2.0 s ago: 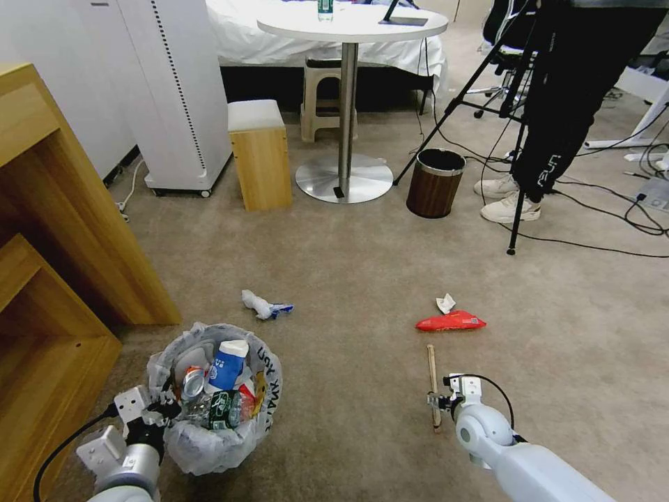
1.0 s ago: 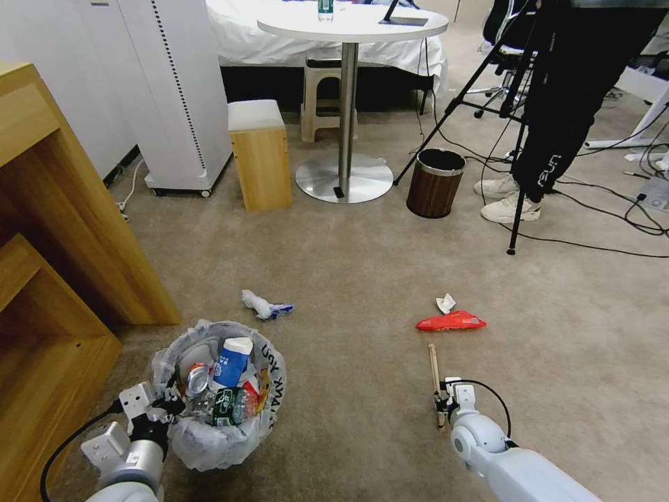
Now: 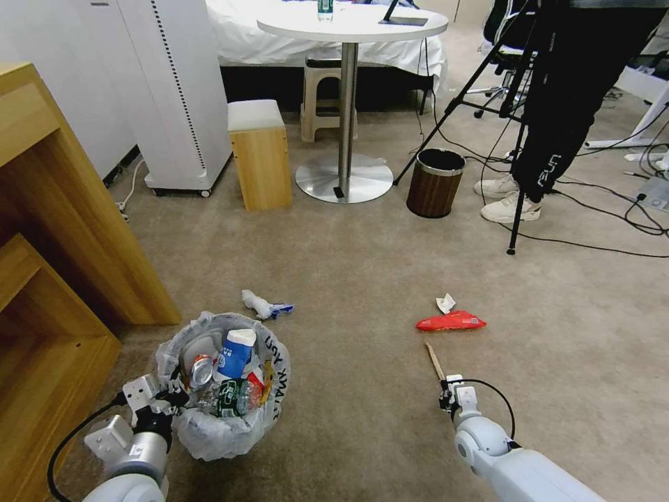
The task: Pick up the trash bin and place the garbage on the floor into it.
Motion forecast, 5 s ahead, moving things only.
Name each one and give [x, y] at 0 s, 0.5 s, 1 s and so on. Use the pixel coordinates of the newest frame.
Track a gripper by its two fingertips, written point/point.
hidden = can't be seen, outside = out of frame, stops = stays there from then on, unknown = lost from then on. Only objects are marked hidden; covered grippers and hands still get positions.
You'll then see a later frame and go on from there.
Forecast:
wooden stick: [442, 385] [443, 385] [444, 385] [444, 385] [445, 385] [445, 385] [446, 385] [446, 385] [418, 334] [371, 250] [275, 255]
robot's right gripper: [451, 386]/[445, 386] [449, 384]/[447, 384] [456, 385]/[438, 389] [456, 395]/[437, 399] [458, 398]/[440, 402] [462, 405]/[444, 409] [462, 410]/[450, 413] [457, 412]/[457, 412] [438, 376]/[437, 376] [380, 283]/[380, 283] [308, 287]/[308, 287]

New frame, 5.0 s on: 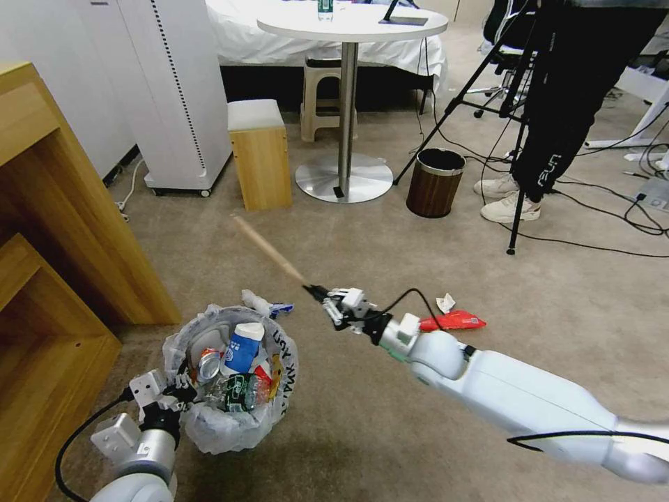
trash bin with plastic liner: [231, 379] [231, 379] [228, 379] [227, 377] [227, 377] [228, 377] [227, 378] [223, 379] [222, 380] [217, 381] [212, 383]
wooden stick: [275, 255] [225, 268] [198, 296] [207, 319] [212, 326] [213, 329] [214, 332] [211, 334] [212, 335] [208, 337] [205, 339]
robot's left gripper: [186, 363]/[187, 362] [185, 362]/[185, 362] [183, 362]/[183, 362] [182, 359]/[182, 359] [183, 358]/[183, 358] [182, 360]/[183, 360] [183, 361]/[183, 361] [176, 361]/[176, 360] [175, 360]/[175, 360] [167, 361]/[167, 361] [165, 362]/[166, 362]
robot's right gripper: [308, 287]/[308, 287] [264, 298]/[264, 298] [241, 323]/[241, 323] [253, 340]/[253, 340] [256, 340]/[252, 348] [259, 319]/[246, 354] [263, 283]/[236, 328] [371, 202]/[332, 208] [476, 263]/[437, 254] [515, 299]/[471, 292] [539, 315]/[492, 308]

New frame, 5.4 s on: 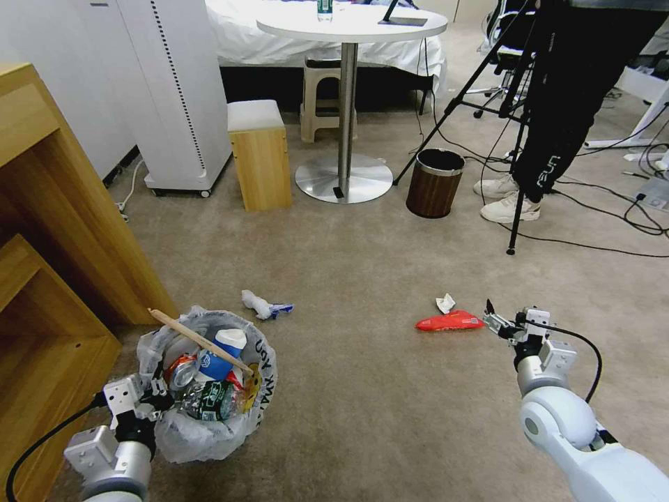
trash bin with plastic liner: [208, 385] [206, 387] [202, 388] [202, 388] [201, 387] [200, 389] [189, 398] [168, 407] [145, 417] [118, 421] [102, 419]
wooden stick: [202, 341] [199, 344] [194, 344] [195, 345] [193, 343] [191, 344] [180, 350] [157, 358] [132, 366] [103, 369] [85, 366]
red wrapper: [451, 322] [442, 319] [440, 319] [442, 327] [451, 355] [455, 370] [459, 382] stops
robot's left gripper: [160, 364]/[161, 364] [159, 367]/[159, 367] [155, 369]/[155, 369] [154, 369]/[155, 369] [153, 369]/[153, 369] [154, 369]/[154, 369] [140, 372]/[140, 372] [122, 396]/[123, 396] [96, 408]/[96, 408] [68, 405]/[68, 405] [40, 407]/[40, 407]
robot's right gripper: [535, 308]/[488, 301] [525, 303]/[479, 297] [520, 300]/[475, 295] [521, 303]/[475, 298] [517, 302]/[472, 298] [515, 299]/[470, 296] [510, 298]/[465, 295] [510, 299]/[466, 296] [508, 295]/[464, 293] [505, 298]/[462, 295] [503, 298]/[460, 296]

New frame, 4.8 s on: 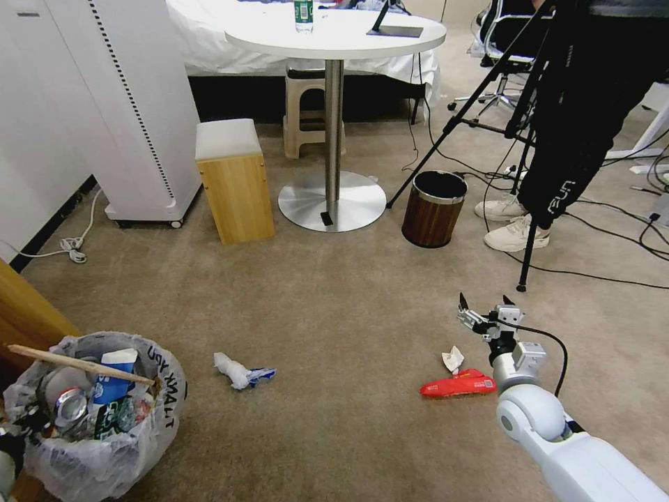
trash bin with plastic liner: [98, 419] [108, 419] [117, 417] [123, 416] [123, 416] [122, 416] [121, 417] [125, 416] [135, 413] [145, 411] [153, 410]
wooden stick: [82, 365] [91, 367] [102, 364] [108, 363] [109, 363] [109, 363] [108, 363] [112, 363] [122, 361] [131, 359] [139, 357]
red wrapper: [460, 385] [460, 385] [460, 385] [461, 386] [465, 397] [467, 403] [465, 402] [463, 401] stops
robot's left gripper: [38, 407]/[38, 407] [50, 407]/[50, 407] [64, 405]/[64, 404] [66, 403]/[66, 403] [66, 402]/[67, 402] [65, 402]/[66, 402] [65, 402]/[65, 402] [62, 402]/[62, 402] [74, 408]/[75, 407] [89, 395]/[90, 395] [98, 394]/[99, 394]
robot's right gripper: [504, 298]/[461, 295] [506, 308]/[463, 303] [515, 308]/[472, 301] [517, 310]/[474, 304] [519, 308]/[475, 303] [518, 309]/[474, 304] [519, 309]/[475, 304] [518, 307]/[474, 302] [517, 312]/[474, 306] [489, 341]/[450, 335] [483, 371]/[443, 368]

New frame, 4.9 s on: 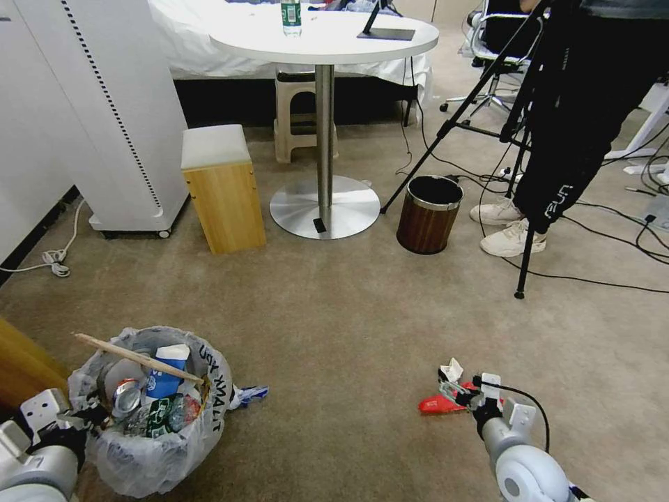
trash bin with plastic liner: [152, 410] [157, 409] [157, 408] [158, 407] [161, 404] [166, 400] [170, 396] [169, 395] [170, 393] [171, 391] [174, 387]
wooden stick: [138, 358] [142, 357] [144, 357] [146, 356] [149, 353] [153, 350] [158, 346] [156, 345] [155, 344] [155, 342] [158, 339]
robot's left gripper: [98, 394]/[98, 394] [103, 393]/[103, 393] [105, 393]/[105, 392] [105, 391]/[106, 391] [107, 390]/[107, 390] [117, 384]/[117, 384] [118, 380]/[119, 380] [118, 380]/[118, 379] [117, 379]/[117, 379] [118, 378]/[119, 378] [122, 372]/[123, 372]
robot's right gripper: [477, 378]/[438, 370] [469, 340]/[432, 358] [464, 350]/[433, 361] [489, 395]/[450, 383] [502, 388]/[467, 367] [477, 399]/[447, 377] [465, 416]/[437, 394] [477, 417]/[450, 396] [494, 409]/[469, 391] [485, 397]/[461, 379] [469, 398]/[452, 386]

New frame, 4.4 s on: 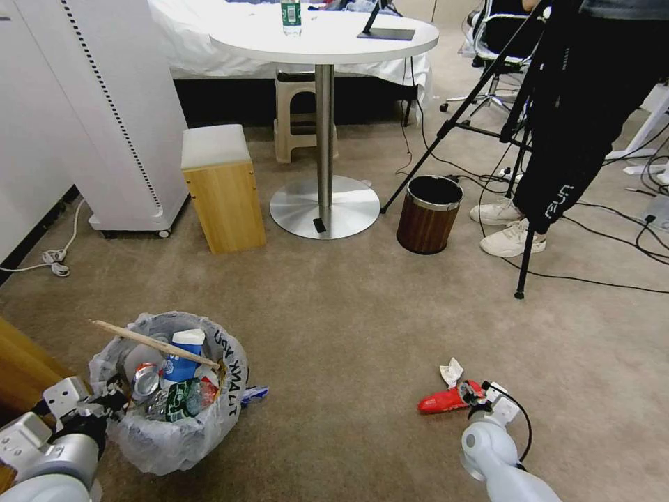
trash bin with plastic liner: [170, 392] [173, 388] [176, 384] [174, 386] [177, 387] [180, 388] stops
wooden stick: [155, 343] [158, 339] [161, 336] [160, 338] [162, 340] [164, 341] stops
red wrapper: [458, 397] [456, 395] [455, 393] [455, 383] [451, 342] [447, 301] [389, 290] [330, 279] [266, 293] [201, 307] [162, 338]
robot's left gripper: [118, 379]/[119, 378] [119, 374]/[120, 374] [125, 370]/[126, 370] [123, 373]/[124, 373] [127, 376]/[127, 376] [129, 375]/[130, 374] stops
robot's right gripper: [490, 399]/[465, 381] [471, 399]/[451, 384] [462, 393]/[459, 391] [461, 387]/[461, 387] [473, 364]/[473, 364] [454, 301]/[453, 301] [396, 257]/[396, 257] [335, 277]/[335, 277] [275, 286]/[275, 286] [214, 310]/[214, 310] [166, 342]/[166, 343]

